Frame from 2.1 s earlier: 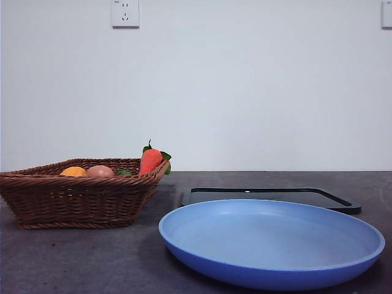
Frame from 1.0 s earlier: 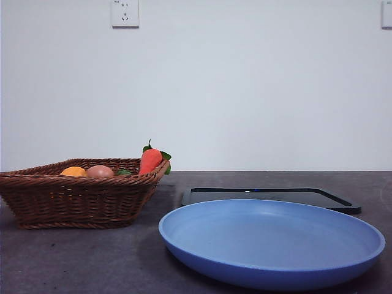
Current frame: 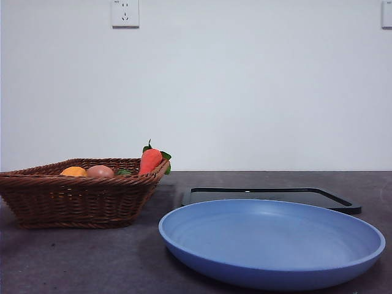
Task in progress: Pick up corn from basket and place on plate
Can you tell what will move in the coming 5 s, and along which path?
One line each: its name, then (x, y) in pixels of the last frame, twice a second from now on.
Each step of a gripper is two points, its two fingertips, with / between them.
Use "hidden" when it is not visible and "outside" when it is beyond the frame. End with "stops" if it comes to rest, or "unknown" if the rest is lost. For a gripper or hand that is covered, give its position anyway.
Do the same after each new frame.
blue plate: (272, 244) (272, 244) (269, 243) (269, 170) (277, 105) (286, 83) (281, 88) (257, 115) (230, 148) (229, 145) (238, 154)
orange-yellow toy corn: (73, 181) (73, 181) (73, 181) (73, 181) (72, 181) (71, 181) (79, 160) (130, 89) (206, 134) (204, 128) (212, 139)
left gripper: outside outside outside (0, 70)/(18, 64) (21, 115)/(47, 111) (51, 182)/(87, 181) (61, 170)/(93, 168) (113, 94)/(152, 91) (189, 138)/(231, 135) (189, 127)/(234, 121) (165, 47)/(206, 42)
right gripper: outside (344, 174)/(366, 184) (330, 219)/(342, 226) (327, 153)/(334, 158) (333, 86)/(339, 91) (344, 64)/(351, 69) (339, 71)/(346, 76) (316, 102)/(322, 107) (292, 135)/(297, 139) (292, 135)/(297, 140) (296, 147)/(301, 151)

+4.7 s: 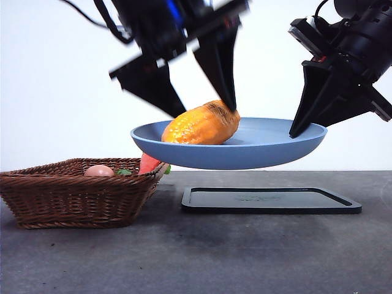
blue plate: (229, 143) (243, 160) (250, 177) (255, 190) stops
orange-yellow toy corn: (201, 126) (219, 147) (227, 165) (235, 179) stops
left gripper: (187, 120)/(233, 111) (152, 2)/(190, 0) outside outside outside outside outside outside outside outside outside
right gripper: (292, 136)/(298, 140) (298, 155)/(303, 158) (297, 173)/(308, 179) (296, 183)/(315, 195) (314, 73)/(336, 87) outside outside outside outside outside outside

